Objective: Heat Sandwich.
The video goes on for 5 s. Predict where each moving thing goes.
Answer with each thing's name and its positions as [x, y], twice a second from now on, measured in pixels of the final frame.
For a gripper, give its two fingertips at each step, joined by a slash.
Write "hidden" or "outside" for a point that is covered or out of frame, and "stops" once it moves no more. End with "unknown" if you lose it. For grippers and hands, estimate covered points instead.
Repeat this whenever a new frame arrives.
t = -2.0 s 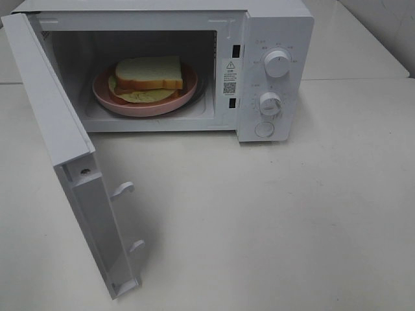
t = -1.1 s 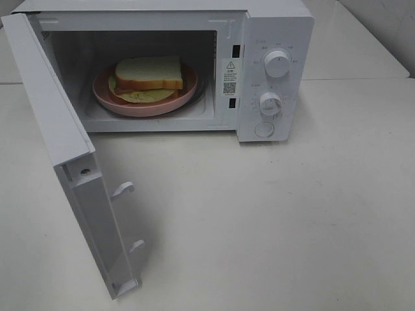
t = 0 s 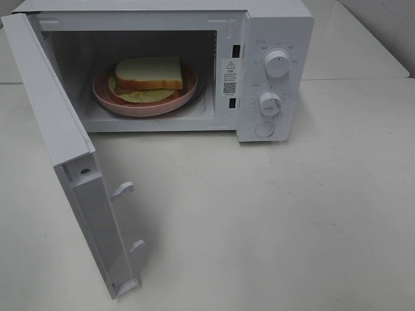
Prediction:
white microwave door: [67, 144] [67, 144] [67, 144] [67, 144] [67, 144] [67, 144] [67, 144] [67, 144] [75, 138] [112, 110] [134, 91]

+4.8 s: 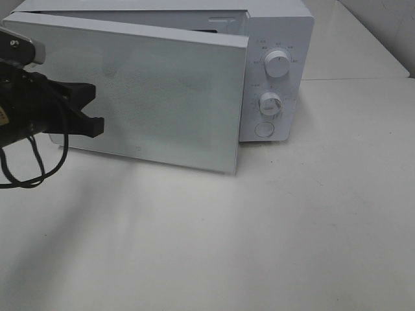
white microwave door: [134, 93] [136, 88] [136, 84] stops
left gripper: [91, 87]/[94, 94] [147, 76]/[150, 83] [183, 63]/[187, 69] [203, 60]/[207, 66] [224, 57]/[228, 63] [228, 58]/[232, 64] [204, 60]/[209, 66] [171, 94]/[176, 110] [137, 134]/[141, 163] [92, 169]/[95, 213] outside

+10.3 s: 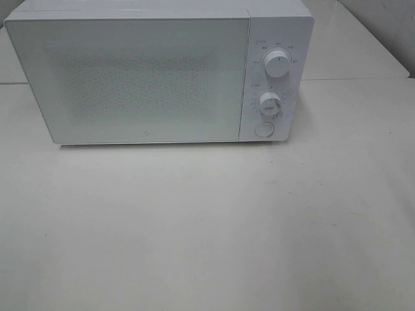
right gripper: outside [404, 51]/[412, 39] [389, 57]/[412, 52] [379, 71]/[410, 74] [344, 94]/[377, 100] [299, 110]/[334, 114] [268, 112]/[305, 114] [260, 117]/[297, 118] [257, 114]/[294, 115] [254, 110]/[291, 110] [250, 105]/[288, 105]

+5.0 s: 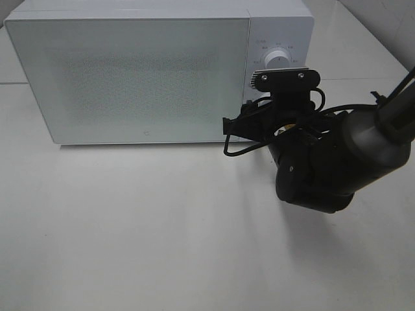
right gripper: [250, 105]/[288, 105] [261, 104]/[280, 105] [261, 101]/[279, 107] [265, 97]/[275, 111] [271, 95]/[269, 113] [274, 95]/[267, 113] [274, 94]/[267, 113] [271, 83]/[262, 125] [260, 86]/[261, 133] [242, 114]/[265, 149] [258, 160]/[284, 172]

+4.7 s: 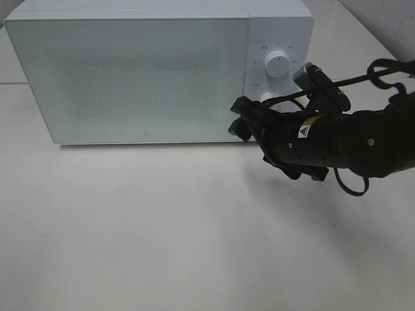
right gripper: [233, 130]/[267, 158] [274, 181]/[295, 181] [335, 179]/[351, 188] [396, 176]/[407, 194] outside outside outside outside outside outside [377, 61]/[407, 45]

